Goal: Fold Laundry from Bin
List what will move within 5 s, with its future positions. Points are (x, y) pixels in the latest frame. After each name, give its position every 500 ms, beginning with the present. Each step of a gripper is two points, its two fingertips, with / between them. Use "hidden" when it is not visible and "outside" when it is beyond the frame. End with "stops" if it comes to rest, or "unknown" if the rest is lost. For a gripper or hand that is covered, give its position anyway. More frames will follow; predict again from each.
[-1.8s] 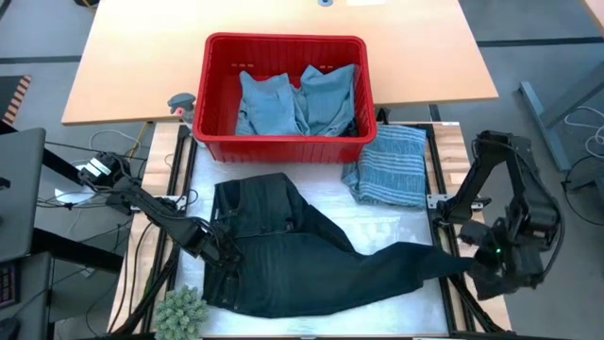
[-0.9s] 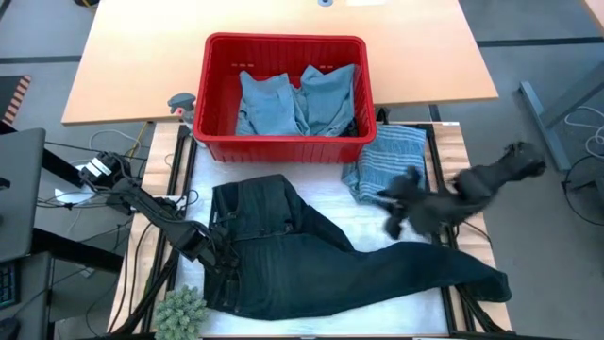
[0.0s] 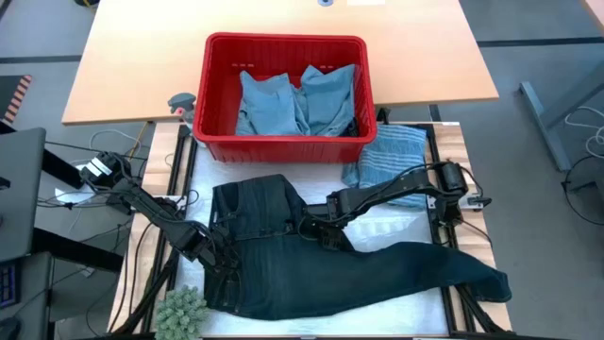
dark blue jeans: (319, 260) (319, 259) (322, 250) (326, 243) (329, 241) (331, 241) stops
robot's right gripper: (328, 234)/(331, 221) (334, 231)/(335, 230) (351, 207)/(351, 207) (391, 175)/(392, 175) (411, 139)/(411, 139) (445, 113)/(445, 113) (456, 130)/(457, 130) (451, 146)/(459, 141) (440, 112)/(455, 104) (399, 167)/(401, 157) (370, 208)/(370, 197)

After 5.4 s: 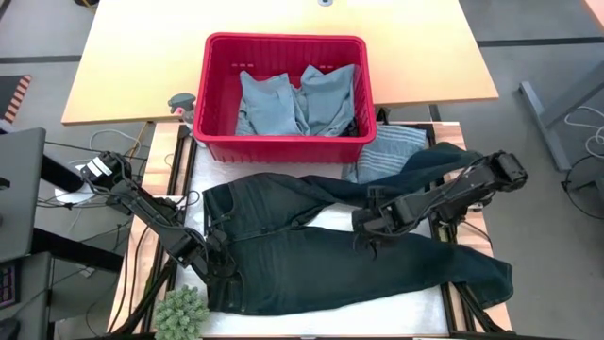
robot's right gripper: (362, 219)/(362, 209) (369, 211)/(371, 202) (371, 208)/(371, 207) (380, 204)/(380, 203) (391, 194)/(391, 194) (379, 173)/(379, 173) (379, 151)/(383, 142) (402, 157)/(411, 149) (394, 195)/(403, 186) (390, 202)/(398, 195) (395, 194)/(396, 194)

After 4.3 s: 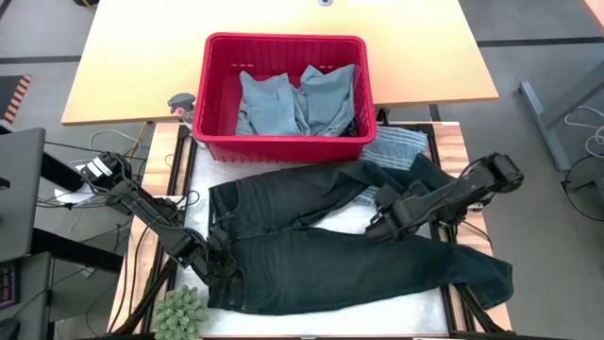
robot's right gripper: (390, 202)/(399, 194) (396, 196)/(398, 195) (391, 186)/(392, 186) (379, 194)/(393, 184) (386, 195)/(394, 190) (387, 192)/(387, 191) (400, 190)/(400, 189) (403, 168)/(404, 168) (399, 178)/(404, 174) (406, 156)/(415, 150) (401, 200)/(411, 194)

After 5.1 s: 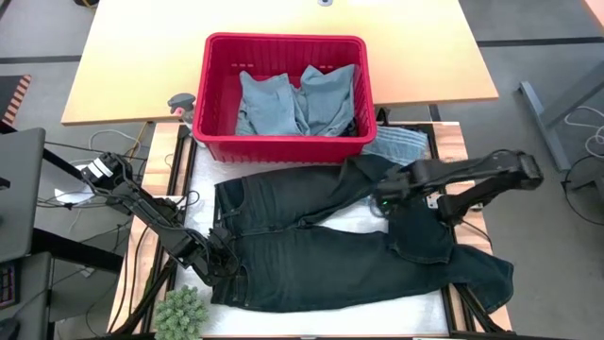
dark blue jeans: (337, 239) (337, 239) (337, 239) (337, 239) (337, 238) (339, 235) (342, 233) (344, 231) (346, 230) stops
robot's right gripper: (396, 204)/(406, 198) (389, 221)/(398, 214) (387, 226)/(396, 220) (399, 232)/(401, 231) (394, 227)/(395, 226) (407, 167)/(407, 167) (460, 111)/(460, 111) (459, 125)/(460, 127) (490, 128)/(490, 133) (503, 125)/(504, 139) (511, 118)/(503, 132)

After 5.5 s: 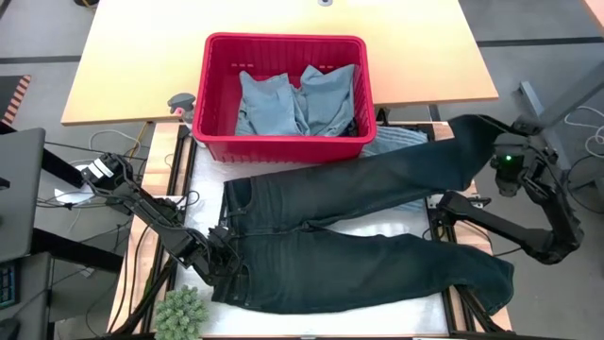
robot's right gripper: (524, 114)/(515, 128) (493, 128)/(499, 142) (473, 130)/(484, 141) (443, 145)/(460, 144) (442, 154)/(456, 147) (438, 168)/(451, 160) (443, 169)/(443, 169) (447, 149)/(447, 149) (485, 144)/(485, 144) (501, 147)/(514, 146) (434, 148)/(444, 140)

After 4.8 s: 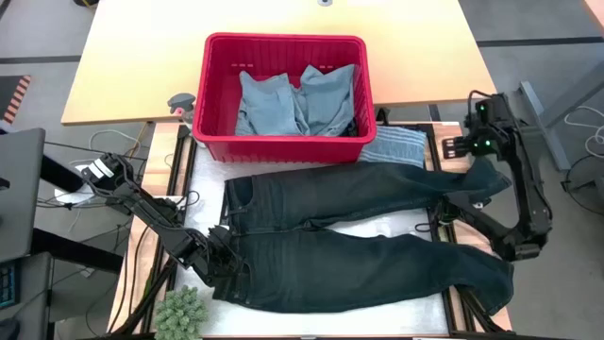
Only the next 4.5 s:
dark blue jeans: (349, 237) (349, 237) (350, 239) (348, 240) (343, 239) (337, 238) stops
robot's left gripper: (235, 254)/(235, 254) (233, 256)/(233, 256) (245, 264)/(245, 264) (254, 233)/(254, 233) (240, 238)/(240, 238) (218, 233)/(218, 233) (217, 233)/(217, 233) (217, 233)/(217, 233) (218, 232)/(218, 232) (222, 223)/(222, 223)
robot's right gripper: (454, 146)/(468, 144) (425, 158)/(433, 148) (407, 174)/(414, 164) (402, 178)/(407, 167) (386, 166)/(393, 157) (379, 173)/(383, 161) (386, 174)/(388, 165) (388, 163)/(388, 163) (390, 158)/(393, 149) (365, 189)/(365, 179)

